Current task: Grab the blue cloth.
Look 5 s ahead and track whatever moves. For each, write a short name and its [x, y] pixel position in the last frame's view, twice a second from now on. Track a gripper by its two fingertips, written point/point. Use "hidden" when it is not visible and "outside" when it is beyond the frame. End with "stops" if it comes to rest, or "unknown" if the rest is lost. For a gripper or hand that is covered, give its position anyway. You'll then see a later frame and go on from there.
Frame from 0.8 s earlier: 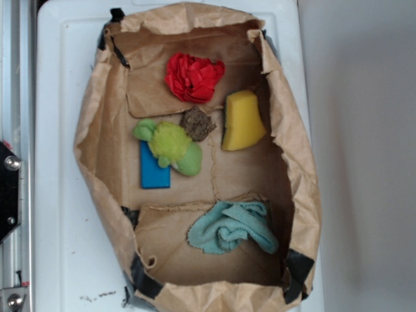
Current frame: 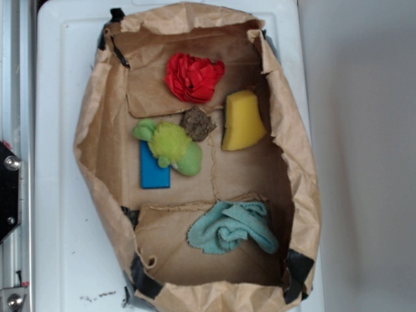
black robot gripper: outside outside outside [188, 220]/[202, 132] [197, 218]/[205, 135] [198, 217]/[205, 136] [199, 229]/[209, 151] [200, 243]/[214, 169] [212, 253]/[218, 187] [224, 249]/[225, 201] [234, 238]/[234, 214]

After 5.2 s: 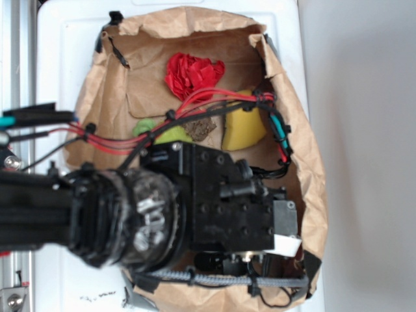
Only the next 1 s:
black robot gripper: [235, 234]/[235, 218] [235, 229]/[235, 214] [235, 192]/[235, 177]

